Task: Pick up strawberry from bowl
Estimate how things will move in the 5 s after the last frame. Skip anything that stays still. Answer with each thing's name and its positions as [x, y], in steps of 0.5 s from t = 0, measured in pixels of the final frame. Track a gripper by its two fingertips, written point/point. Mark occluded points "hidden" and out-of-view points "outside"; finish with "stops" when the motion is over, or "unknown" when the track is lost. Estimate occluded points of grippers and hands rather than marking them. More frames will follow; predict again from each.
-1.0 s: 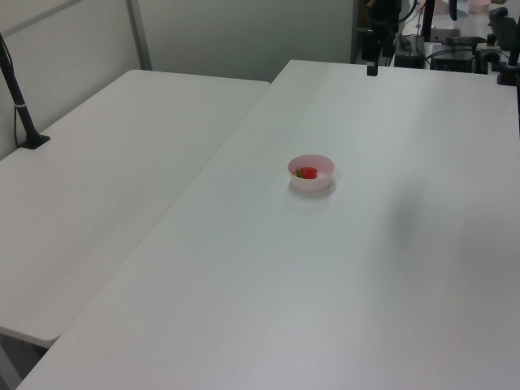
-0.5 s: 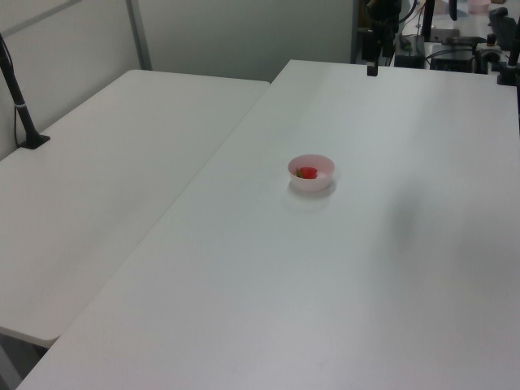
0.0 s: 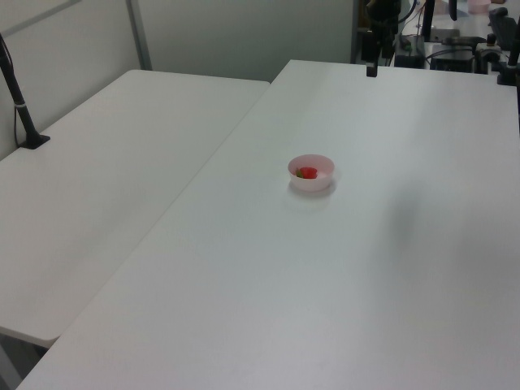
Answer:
gripper: [385, 59]/[371, 76] [363, 72]/[348, 88] [341, 108]/[332, 126] [323, 134]/[321, 152] [315, 151]/[314, 166] [312, 160]/[311, 175] [312, 165]/[311, 180] [312, 170]/[312, 180] [311, 170]/[311, 177] [311, 165]/[310, 179] [307, 165]/[305, 179]

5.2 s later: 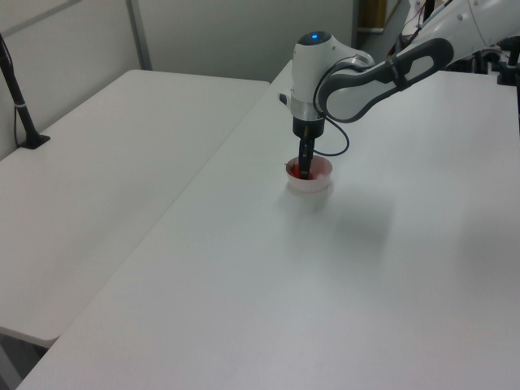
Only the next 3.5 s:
red strawberry: [301, 172] [302, 166] [312, 147] [331, 131] [346, 130] stops
gripper: [306, 166]/[304, 178] [304, 164]/[303, 173] [316, 143]/[314, 152] [339, 125]/[338, 133] [351, 126]/[349, 135] [347, 112]/[344, 130] [359, 73]/[348, 91] [379, 62]/[362, 76]

